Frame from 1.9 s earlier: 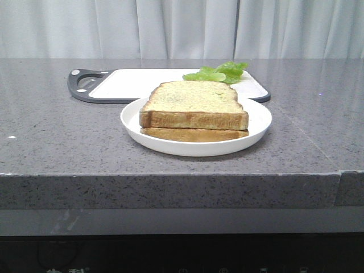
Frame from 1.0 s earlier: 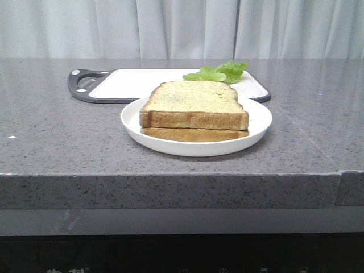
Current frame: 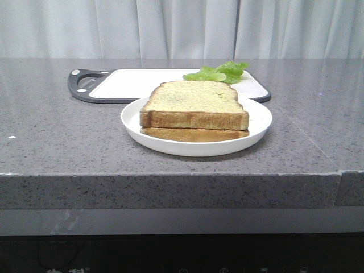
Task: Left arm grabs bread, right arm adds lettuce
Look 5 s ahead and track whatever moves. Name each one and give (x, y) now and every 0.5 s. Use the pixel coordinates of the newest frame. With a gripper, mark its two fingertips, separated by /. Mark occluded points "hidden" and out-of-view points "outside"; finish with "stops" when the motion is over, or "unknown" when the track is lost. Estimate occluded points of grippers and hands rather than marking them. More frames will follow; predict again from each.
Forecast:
top bread slice: (195, 105) (195, 105) (195, 105) (195, 105) (195, 105) (195, 105) (154, 85) (56, 36) (28, 32) (16, 39) (11, 43)
robot's left gripper: outside outside outside (62, 55)/(91, 42) (147, 97)/(175, 83) (163, 109)/(179, 100) (165, 89)/(168, 87) outside outside stops
robot's right gripper: outside outside outside outside outside outside outside outside (357, 43)/outside (262, 35)/(282, 47) (237, 54)/(253, 66)

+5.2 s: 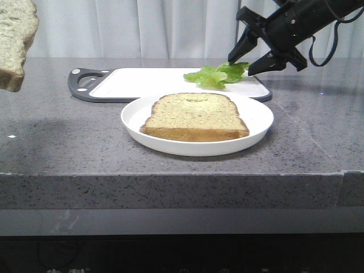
top bread slice: (11, 43) (11, 43) (11, 43) (11, 43) (11, 43) (11, 43) (11, 43) (11, 43) (12, 35) (54, 19) (149, 17)
green lettuce leaf: (217, 75) (202, 73) (192, 58) (181, 43) (172, 39) (175, 81) (187, 100) stops
robot's right gripper: (231, 59)/(246, 71) (217, 67)/(221, 70) outside outside outside (195, 55)/(196, 57) (208, 67)/(225, 83) (296, 21)/(323, 33) outside outside outside

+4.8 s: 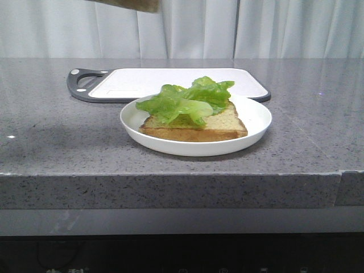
top bread slice: (128, 3) (187, 43) (191, 79) (192, 83) (192, 88) stops
robot's left gripper: outside (162, 34)/(164, 31) (167, 68)/(170, 63) (156, 76)/(174, 44) (58, 18)/outside outside outside outside outside outside outside

